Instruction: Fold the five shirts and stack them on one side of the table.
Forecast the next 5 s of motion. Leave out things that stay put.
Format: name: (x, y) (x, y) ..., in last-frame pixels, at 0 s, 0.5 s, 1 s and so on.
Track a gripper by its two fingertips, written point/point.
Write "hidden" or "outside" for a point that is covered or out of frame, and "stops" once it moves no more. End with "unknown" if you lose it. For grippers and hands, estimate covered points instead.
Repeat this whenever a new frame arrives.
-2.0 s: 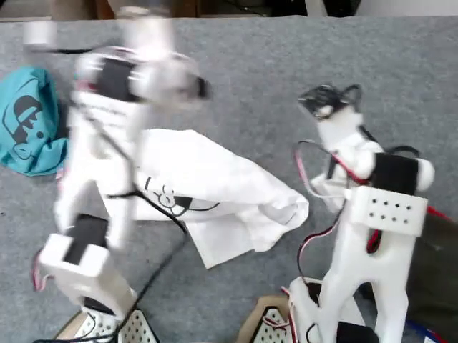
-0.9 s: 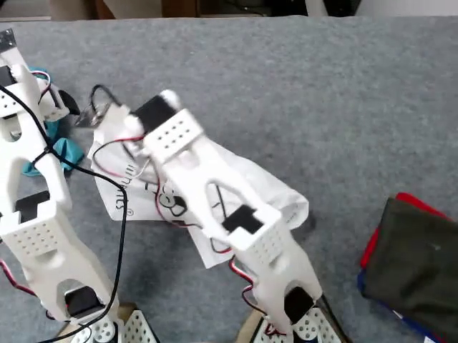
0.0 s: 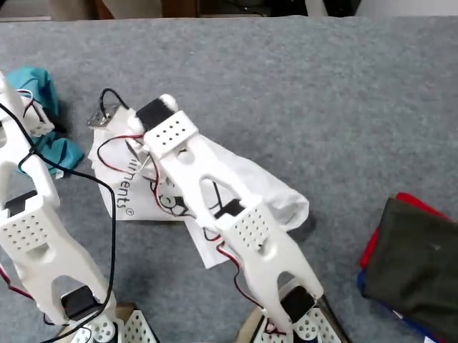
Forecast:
white printed T-shirt: (196, 186) (196, 186) (196, 186) (196, 186) (196, 185) (198, 183) (204, 178) (208, 176) stops
left gripper: (52, 137)/(67, 132) (52, 137)/(67, 133) (53, 140)/(67, 136) (54, 141)/(68, 137) (54, 140)/(69, 136) (52, 134)/(73, 129) (64, 122)/(95, 116) (79, 127)/(112, 122) (87, 136)/(107, 133) (92, 137)/(99, 135) (101, 140)/(107, 138)
right gripper: (146, 167)/(163, 156) (149, 166)/(166, 153) (147, 154)/(170, 143) (156, 158)/(170, 150) (167, 155)/(174, 151) (186, 132)/(193, 128) (235, 103)/(242, 100) (259, 93)/(266, 90) stops

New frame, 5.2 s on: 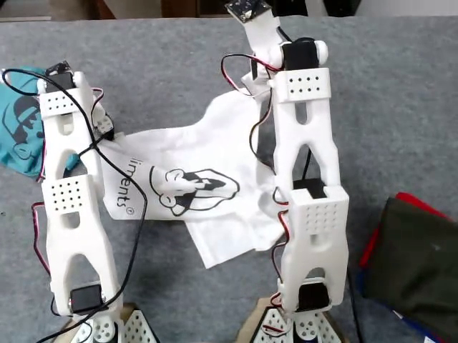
white printed T-shirt: (208, 176) (206, 173) (212, 149) (208, 114) (206, 136) (207, 143) (208, 151) (209, 159) (209, 142) (209, 125) (211, 131)
left gripper: (104, 141)/(112, 140) (98, 126)/(104, 125) (117, 70)/(125, 69) (77, 17)/(84, 20) (23, 51)/(32, 50) (26, 76)/(35, 73) (30, 100)/(39, 97) (33, 124)/(43, 120) (61, 90)/(70, 87) (89, 56)/(97, 55) (108, 69)/(115, 68)
right gripper: (258, 94)/(265, 91) (258, 94)/(265, 91) (273, 47)/(282, 44) (301, 9)/(311, 4) (356, 61)/(368, 59) (344, 48)/(356, 44) (332, 34)/(343, 30) (319, 20)/(331, 16) (298, 13)/(309, 9) (277, 6)/(287, 3) (274, 23)/(282, 20)

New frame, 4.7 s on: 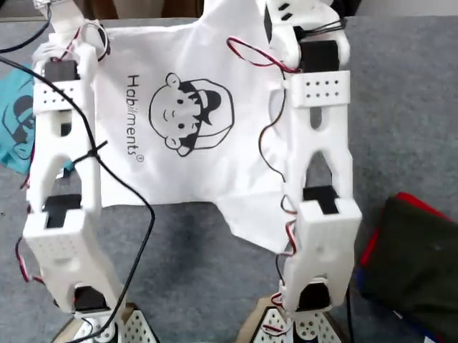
white printed T-shirt: (209, 119) (213, 139) (216, 158) (214, 168) (213, 172) (213, 174) (213, 173) (212, 170) (212, 167) stops
left gripper: (100, 43)/(107, 41) (114, 87)/(121, 85) (122, 128)/(130, 126) (112, 159)/(119, 158) (109, 178)/(116, 177) (104, 188)/(127, 187) (102, 179)/(129, 178) (105, 158)/(122, 156) (107, 137)/(114, 134) (106, 114)/(114, 112) (102, 128)/(110, 127)
right gripper: (269, 3)/(278, 0) (277, 36)/(286, 33) (285, 79)/(293, 76) (291, 162)/(299, 159) (291, 215)/(299, 212) (289, 229)/(301, 225) (292, 209)/(305, 205) (296, 176)/(307, 172) (301, 143)/(309, 140) (302, 114)/(311, 111) (284, 128)/(296, 124)

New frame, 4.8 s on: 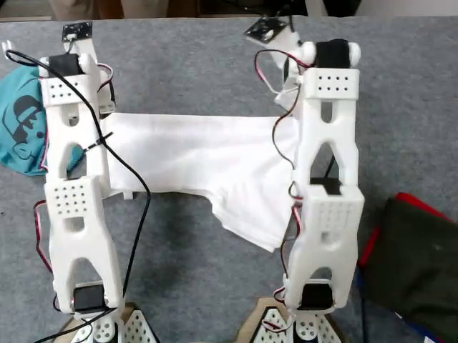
white printed T-shirt: (212, 165) (212, 165) (212, 165) (212, 165) (212, 166) (213, 166) (210, 163) (206, 158) stops
left gripper: (104, 116)/(112, 114) (97, 154)/(105, 152) (95, 182)/(103, 181) (92, 189)/(100, 187) stops
right gripper: (292, 109)/(302, 106) (268, 168)/(283, 161) (251, 228)/(268, 216) (249, 249)/(265, 238) (257, 246)/(266, 240) (262, 234)/(269, 230) (269, 202)/(276, 198) (275, 161)/(283, 158) (278, 143)/(286, 140) (266, 157)/(279, 153) (245, 185)/(261, 179)

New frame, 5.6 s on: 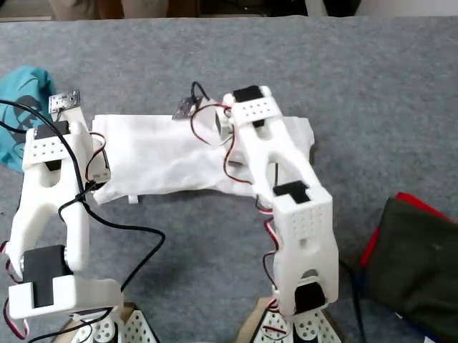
white printed T-shirt: (202, 155) (202, 155) (202, 155) (202, 155) (202, 155) (202, 155) (199, 156) (203, 155) (220, 155) (240, 154) (250, 150)
left gripper: (90, 190)/(98, 189) (90, 191)/(99, 191) (84, 193)/(115, 191) (77, 186)/(112, 181) (69, 179)/(108, 170) (68, 174)/(113, 168) (87, 171)/(111, 168) (116, 157)/(123, 157) (167, 149)/(174, 150) (230, 149)/(237, 152) (270, 152)/(278, 154)
right gripper: (243, 164)/(255, 160) (245, 146)/(256, 142) (239, 177)/(253, 172) (242, 165)/(255, 160) (245, 153)/(258, 148) (268, 154)/(281, 149) (275, 156)/(288, 151) (320, 139)/(333, 137) (370, 134)/(383, 135) (398, 140)/(411, 144) (397, 140)/(410, 144)

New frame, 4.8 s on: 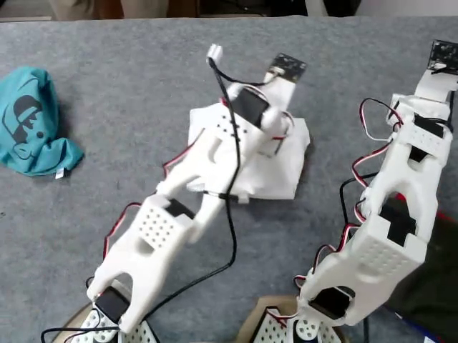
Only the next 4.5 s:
left gripper: (259, 152)/(266, 154) (288, 152)/(296, 154) (278, 149)/(311, 159) (226, 130)/(243, 134) (206, 126)/(216, 128) (206, 127)/(217, 128) (206, 125)/(216, 126) (205, 130)/(216, 131) (197, 122)/(218, 121) (192, 125)/(216, 124)
right gripper: (398, 140)/(411, 144) (396, 139)/(409, 144) (394, 139)/(406, 143) (333, 130)/(348, 130) (304, 152)/(321, 149) (306, 164)/(323, 161) (308, 160)/(326, 158) (303, 180)/(323, 175) (302, 175)/(324, 172) (296, 172)/(318, 170)

